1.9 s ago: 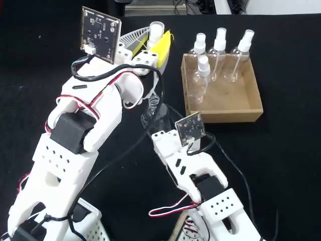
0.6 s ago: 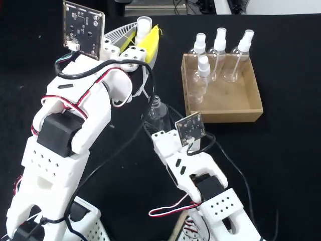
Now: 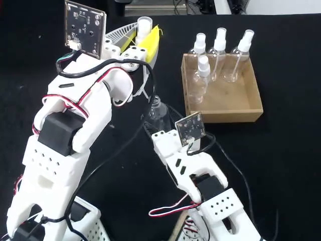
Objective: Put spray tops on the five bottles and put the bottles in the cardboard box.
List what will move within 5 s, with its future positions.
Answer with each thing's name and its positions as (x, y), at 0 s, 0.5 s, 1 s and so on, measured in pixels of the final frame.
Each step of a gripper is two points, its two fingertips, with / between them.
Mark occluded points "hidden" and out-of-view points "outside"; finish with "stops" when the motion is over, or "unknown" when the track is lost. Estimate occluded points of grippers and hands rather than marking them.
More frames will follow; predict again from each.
white spray top: (144, 36) (149, 38) (153, 48) (152, 72) (152, 89) (153, 94) (154, 99) (156, 97) (198, 82) (226, 68) (244, 58)
clear plastic bottle: (159, 119) (159, 119) (159, 119) (158, 119) (158, 119) (158, 119) (159, 119) (161, 119) (196, 106) (220, 92) (235, 83)
left gripper: (138, 24)/(157, 27) (144, 26)/(164, 30) (148, 37)/(166, 41) (147, 62)/(164, 66) (137, 74)/(158, 78) (124, 71)/(153, 73) (131, 72)/(160, 77) (88, 63)/(121, 71) (83, 90)/(111, 94) (86, 111)/(111, 109) (86, 111)/(111, 109)
right gripper: (142, 115)/(165, 104) (142, 115)/(165, 104) (142, 115)/(165, 104) (142, 116)/(164, 105) (142, 116)/(164, 105) (142, 116)/(165, 105) (142, 115)/(165, 104) (144, 115)/(167, 104) (181, 97)/(206, 94) (206, 79)/(234, 80) (222, 71)/(249, 74)

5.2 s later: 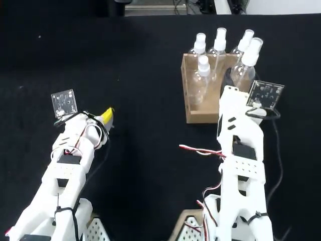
white spray top: (251, 54) (244, 57) (244, 61) (271, 59) (317, 57) hidden hidden hidden hidden hidden hidden
clear plastic bottle: (241, 80) (239, 82) (237, 84) (261, 81) (304, 78) hidden hidden hidden hidden hidden hidden
right gripper: (229, 68)/(255, 71) (227, 71)/(253, 72) (227, 73)/(251, 75) (250, 69)/(274, 75) (291, 65)/(317, 75) outside outside outside outside outside outside

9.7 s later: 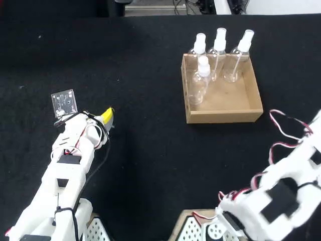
white spray top: hidden (305, 61) (271, 66) (256, 70) (254, 73) (253, 75) (253, 76) hidden hidden hidden (253, 77)
clear plastic bottle: hidden (289, 84) (259, 88) (247, 90) (245, 92) (245, 94) (245, 95) hidden hidden hidden (246, 96)
right gripper: outside (281, 69)/(304, 76) (251, 73)/(274, 78) (239, 76)/(261, 79) (236, 78)/(258, 82) (235, 81)/(257, 84) (235, 81)/(265, 88) (230, 89)/(264, 96) (225, 92)/(260, 98) (227, 100)/(261, 106) (227, 111)/(261, 115)

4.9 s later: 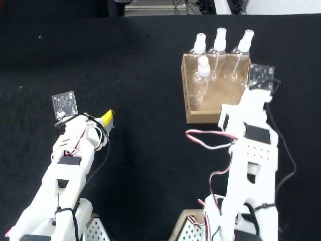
left gripper: (86, 113)/(111, 111) (82, 113)/(100, 112) (78, 113)/(88, 113) (77, 116)/(81, 116) (76, 111)/(80, 111) (71, 133)/(75, 133) (65, 164)/(69, 164) stops
right gripper: (228, 107)/(263, 111) (224, 128)/(255, 132) (220, 148)/(246, 152) (218, 161)/(242, 165) (219, 162)/(242, 165) (216, 162)/(239, 165) (213, 162)/(235, 164) stops

